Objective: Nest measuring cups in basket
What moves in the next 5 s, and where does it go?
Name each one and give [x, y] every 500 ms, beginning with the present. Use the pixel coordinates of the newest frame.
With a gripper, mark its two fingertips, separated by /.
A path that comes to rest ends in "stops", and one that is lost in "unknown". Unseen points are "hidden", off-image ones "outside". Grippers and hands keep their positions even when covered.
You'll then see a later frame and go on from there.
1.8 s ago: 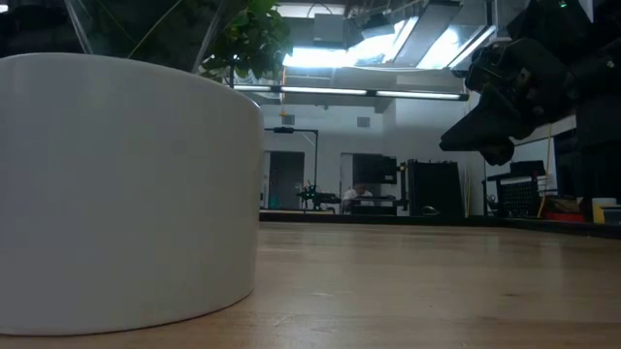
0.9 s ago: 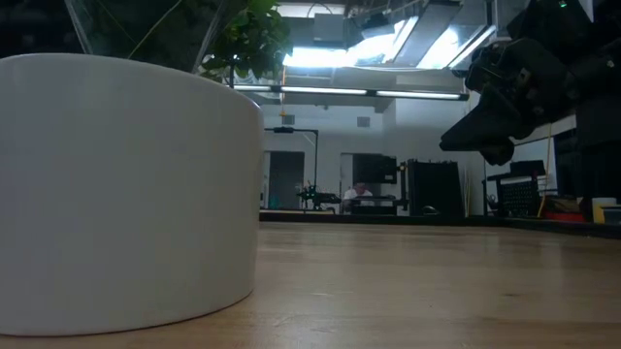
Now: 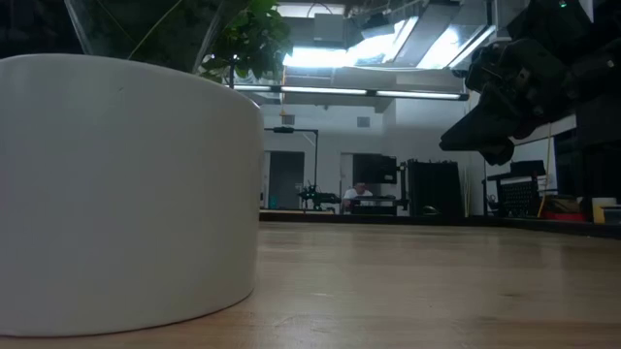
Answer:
right gripper: [441, 145]/[442, 138] [438, 130]/[441, 121] [475, 62]/[482, 50] [495, 57]/[501, 48] [506, 51]/[514, 42] [497, 61]/[510, 49] [491, 70]/[506, 59] [496, 72]/[508, 63] [502, 75]/[512, 66] stops

